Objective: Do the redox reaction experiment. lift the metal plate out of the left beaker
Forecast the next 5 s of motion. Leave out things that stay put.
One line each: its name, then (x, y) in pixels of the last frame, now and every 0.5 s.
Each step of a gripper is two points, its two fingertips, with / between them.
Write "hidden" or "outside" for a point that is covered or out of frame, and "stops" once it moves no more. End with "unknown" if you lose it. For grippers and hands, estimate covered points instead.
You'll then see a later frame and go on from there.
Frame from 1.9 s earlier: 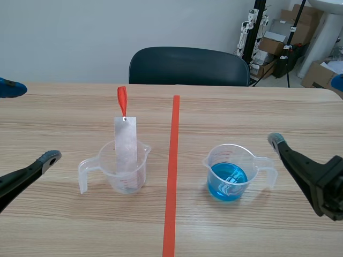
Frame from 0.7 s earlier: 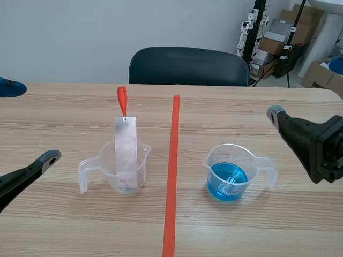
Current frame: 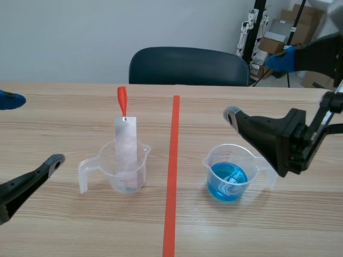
robot's left gripper: (20, 104)/(56, 153) outside/(32, 237) outside outside/(22, 246) (2, 207)/(41, 230) (1, 213)/(40, 237) (0, 213)/(40, 237) (1, 213)/(40, 237) stops
robot's right gripper: (236, 110)/(277, 65) (228, 113)/(270, 70) (227, 112)/(265, 74) (218, 113)/(254, 81) (206, 116)/(239, 89) (189, 130)/(217, 97) (198, 111)/(226, 84) (185, 107)/(209, 85) (174, 101)/(198, 81) (160, 111)/(183, 89) (149, 113)/(173, 92)

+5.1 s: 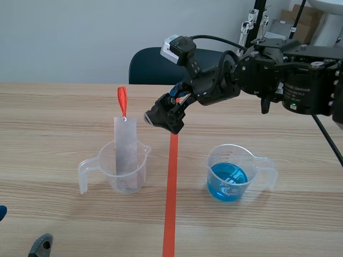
metal plate with red ribbon: (126, 148) (126, 148) (126, 148) (126, 148) (126, 148) (125, 148) (122, 145) (122, 145) (124, 145) (123, 143) (123, 142)
robot's right gripper: (150, 115)/(174, 95) (132, 119)/(157, 98) (119, 120)/(145, 99) (114, 131)/(141, 110) (124, 128)/(142, 114) (128, 125)/(138, 117) (129, 121)/(129, 120) (128, 122)/(128, 121) (130, 123)/(130, 123) (132, 122)/(133, 121) (132, 121)/(132, 121)

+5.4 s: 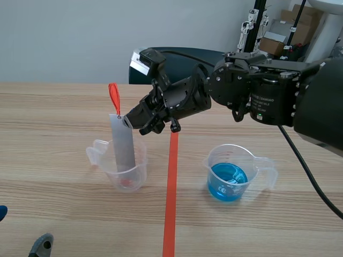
metal plate with red ribbon: (122, 140) (117, 140) (109, 146) (109, 144) (114, 132) (101, 105) (101, 96) (101, 93) stops
robot's right gripper: (128, 120)/(128, 119) (121, 119)/(121, 119) (112, 123)/(112, 123) (109, 123)/(109, 123) (119, 116)/(119, 116) (107, 76)/(107, 76) (114, 70)/(114, 69) (110, 65)/(111, 65) stops

